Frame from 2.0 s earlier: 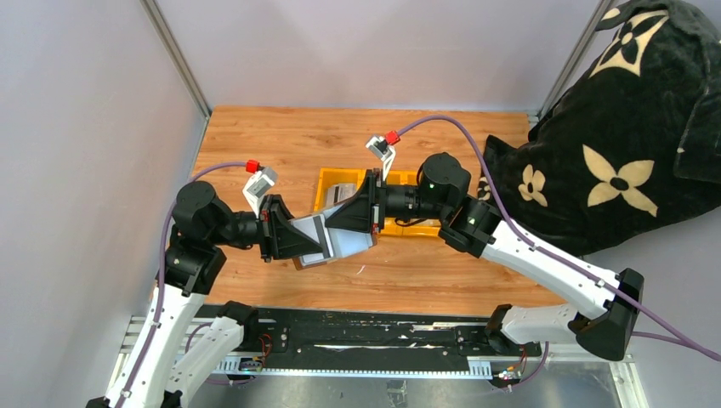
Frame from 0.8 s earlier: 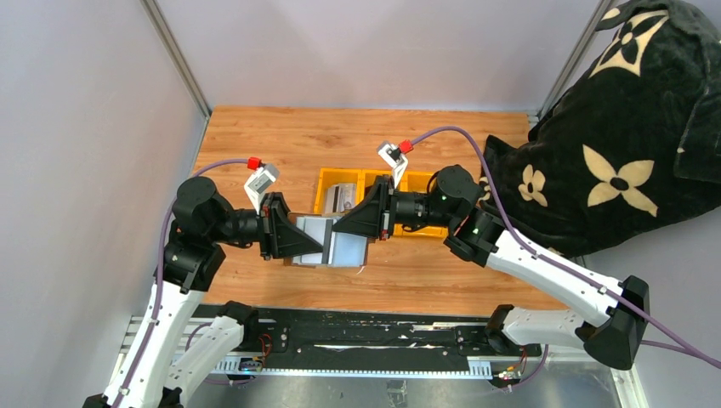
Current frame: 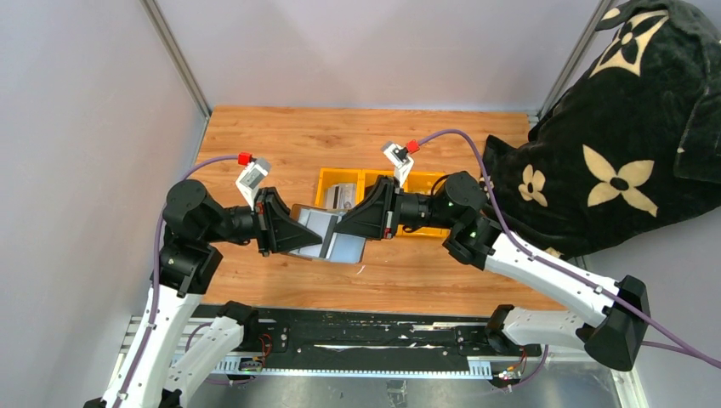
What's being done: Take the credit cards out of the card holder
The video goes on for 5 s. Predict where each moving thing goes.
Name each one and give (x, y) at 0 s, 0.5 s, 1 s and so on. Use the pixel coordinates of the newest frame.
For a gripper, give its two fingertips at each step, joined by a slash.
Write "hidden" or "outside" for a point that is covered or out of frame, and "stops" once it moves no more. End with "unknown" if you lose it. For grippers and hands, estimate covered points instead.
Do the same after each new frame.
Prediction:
brown card holder with blue-grey sleeves: (327, 234) (327, 230) (330, 231) (331, 231) (327, 223) (322, 216) (320, 217) (322, 225) (327, 229) stops
silver credit card with dark stripe: (320, 234) (319, 230) (322, 230) (323, 229) (321, 221) (319, 216) (316, 215) (315, 224) (323, 230) (331, 229) (334, 227)
robot's left gripper: (322, 238)/(322, 238) (321, 232)/(321, 232) (321, 227)/(321, 229) (321, 223)/(321, 223) (320, 218)/(320, 219) (317, 210)/(317, 210) (316, 214)/(317, 228) (322, 230)/(321, 236) (321, 230)/(321, 232) (321, 228)/(321, 229) (320, 224)/(320, 225)

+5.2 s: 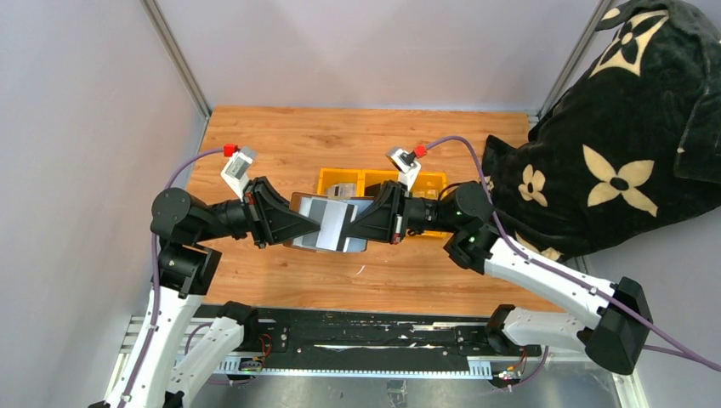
brown card holder with blue-grey sleeves: (328, 223) (326, 226) (323, 233) (322, 242) (321, 246) (321, 249) (320, 249) (323, 248) (327, 249) (328, 252) (327, 256)
silver credit card with dark stripe: (335, 227) (370, 195) (364, 189) (340, 198) stops
black credit card: hidden (311, 225) (310, 232) (309, 241) (309, 245) (309, 247) (307, 247) hidden hidden (325, 256) (330, 261)
robot's left gripper: (319, 223)/(319, 223) (314, 220)/(314, 221) (309, 232)/(309, 233) (306, 243)/(306, 244) (306, 245)/(306, 247) (306, 248)/(306, 249) (305, 246)/(306, 247) (304, 245)/(304, 258) (304, 248)/(304, 259) (304, 248)/(304, 255) (298, 228)/(298, 229)
robot's right gripper: (341, 230)/(341, 230) (382, 202)/(382, 202) (361, 185)/(361, 185) (337, 190)/(337, 190) (330, 167)/(348, 166) (347, 210)/(346, 188) (338, 248)/(337, 234) (334, 232)/(334, 232) stops

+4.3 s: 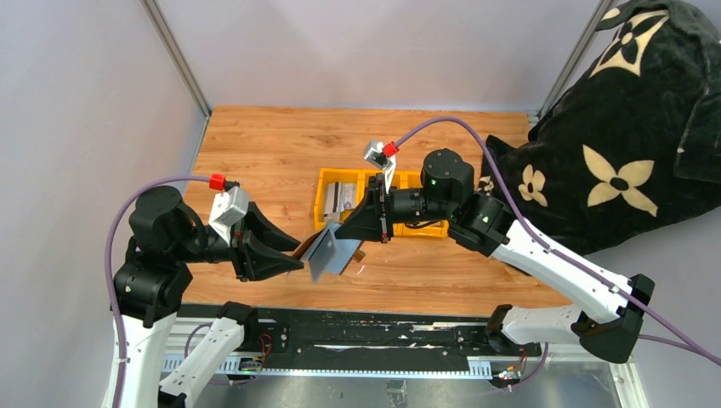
brown card holder with blue-grey sleeves: (329, 250) (328, 254) (327, 257) (325, 260) (322, 259) (320, 257) (317, 253) (314, 247) (314, 246) (315, 248) (315, 215)
black credit card: (322, 254) (327, 258) (333, 263) (337, 267) (336, 267) (336, 267) (330, 265) (323, 262) (319, 262) (316, 265) (305, 232)
robot's left gripper: (304, 250)/(304, 263) (301, 235)/(301, 237) (301, 241)/(301, 241) (303, 258)/(303, 258) (304, 259)/(304, 259) (305, 243)/(302, 280) (300, 237)/(306, 276) (304, 242)/(304, 243) (308, 262)/(308, 262) (306, 241)/(308, 279) (300, 214)/(309, 248)
robot's right gripper: (335, 232)/(335, 232) (337, 233)/(337, 233) (339, 237)/(340, 231) (356, 235)/(358, 207) (334, 274)/(323, 241) (315, 255)/(315, 255) (325, 231)/(325, 231) (320, 226)/(320, 219) (310, 238)/(310, 236) (316, 243)/(316, 243) (327, 209)/(327, 209)

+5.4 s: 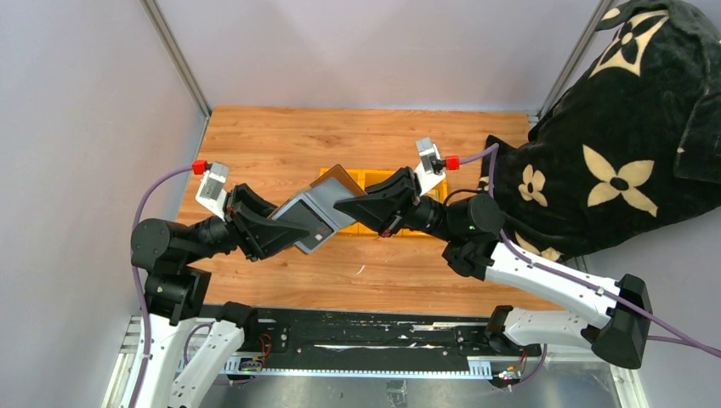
brown card holder with blue-grey sleeves: (320, 208) (320, 224) (320, 242) (322, 235) (326, 231) (330, 218) (327, 213) (323, 214) (317, 216) (316, 218) (323, 228)
black credit card: (304, 224) (304, 229) (303, 247) (308, 236) (311, 230) (314, 218) (313, 215) (312, 218) (308, 221) (307, 223) (317, 232)
robot's left gripper: (308, 219)/(309, 226) (307, 227)/(307, 227) (302, 234)/(307, 251) (308, 244)/(311, 260) (310, 242)/(311, 243) (313, 234)/(313, 235) (310, 229)/(310, 230) (312, 235)/(312, 236) (310, 234)/(312, 239) (310, 236)/(312, 241) (312, 247)/(312, 248)
robot's right gripper: (335, 202)/(335, 202) (324, 205)/(325, 199) (324, 227)/(324, 227) (335, 219)/(335, 219) (340, 220)/(340, 220) (364, 191)/(369, 177) (327, 222)/(333, 215) (322, 221)/(324, 217) (319, 222)/(319, 222) (317, 224)/(317, 224) (329, 231)/(329, 231)

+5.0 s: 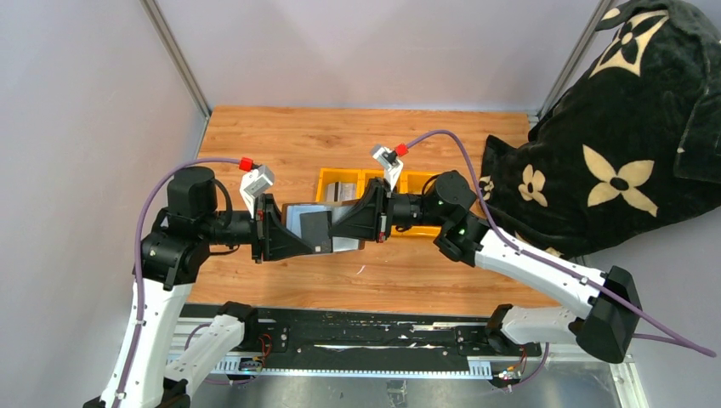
brown card holder with blue-grey sleeves: (323, 228) (324, 228) (323, 223) (318, 220) (313, 234) (310, 259) (310, 274) stops
black credit card: (317, 232) (325, 231) (335, 226) (359, 210) (383, 195) stops
robot's left gripper: (312, 246)/(312, 248) (313, 247)/(313, 248) (313, 244)/(313, 246) (299, 228)/(300, 229) (297, 238)/(297, 239) (291, 244)/(294, 256) (291, 215)/(301, 246) (235, 182)/(264, 194) (235, 194)/(264, 196) (239, 204)/(268, 203) (254, 187)/(284, 190)
robot's right gripper: (329, 231)/(329, 231) (337, 232)/(337, 232) (331, 234)/(331, 234) (381, 198)/(381, 198) (385, 199)/(385, 199) (378, 194)/(387, 195) (394, 175)/(417, 175) (466, 192)/(497, 198) (491, 207)/(521, 216) (493, 207)/(522, 215) (483, 206)/(514, 210)

